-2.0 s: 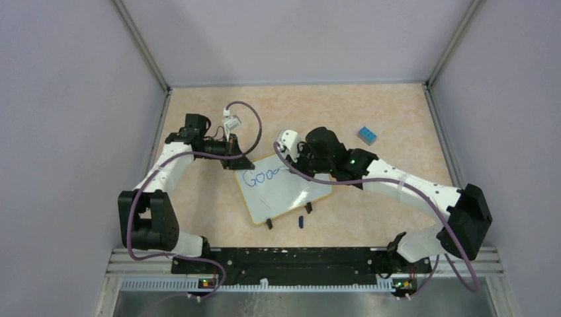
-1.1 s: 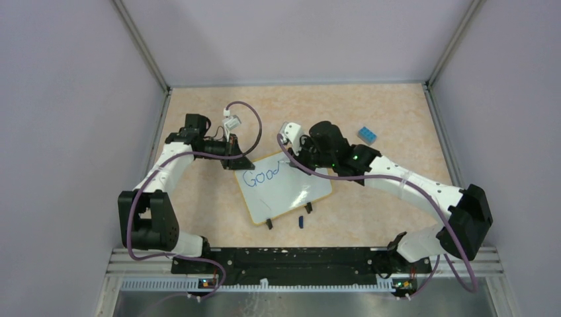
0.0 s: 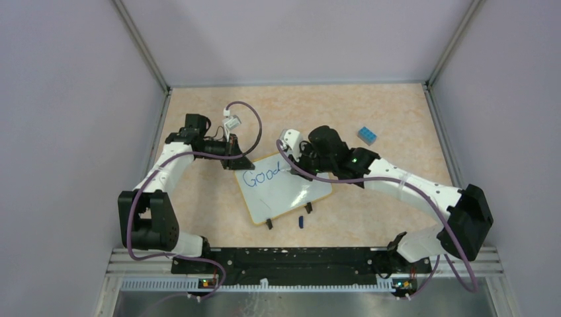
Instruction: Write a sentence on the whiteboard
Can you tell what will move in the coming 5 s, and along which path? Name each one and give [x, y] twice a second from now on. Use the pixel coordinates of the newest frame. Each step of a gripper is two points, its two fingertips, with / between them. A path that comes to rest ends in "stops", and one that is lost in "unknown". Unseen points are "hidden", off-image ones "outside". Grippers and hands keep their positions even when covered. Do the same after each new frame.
whiteboard marker: [295, 171] [300, 172] [308, 172] [291, 190] [274, 202] hidden hidden hidden hidden hidden hidden
robot's right gripper: [291, 170]/[292, 169] [295, 170]/[296, 168] [305, 170]/[305, 169] [293, 182]/[293, 180] [271, 200]/[271, 198] [268, 201]/[269, 200] [268, 205]/[268, 203] [268, 205]/[268, 204] [268, 205]/[269, 203] [271, 203]/[271, 201] [270, 200]/[270, 199]

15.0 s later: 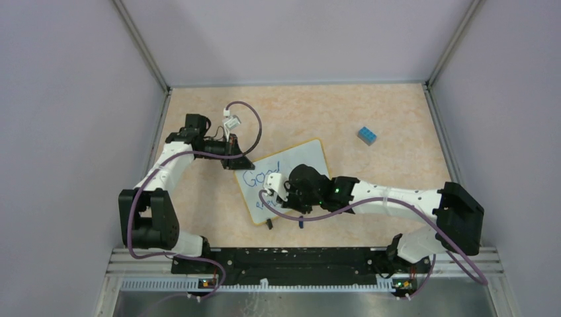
whiteboard marker: [281, 206] [283, 202] [286, 199] stops

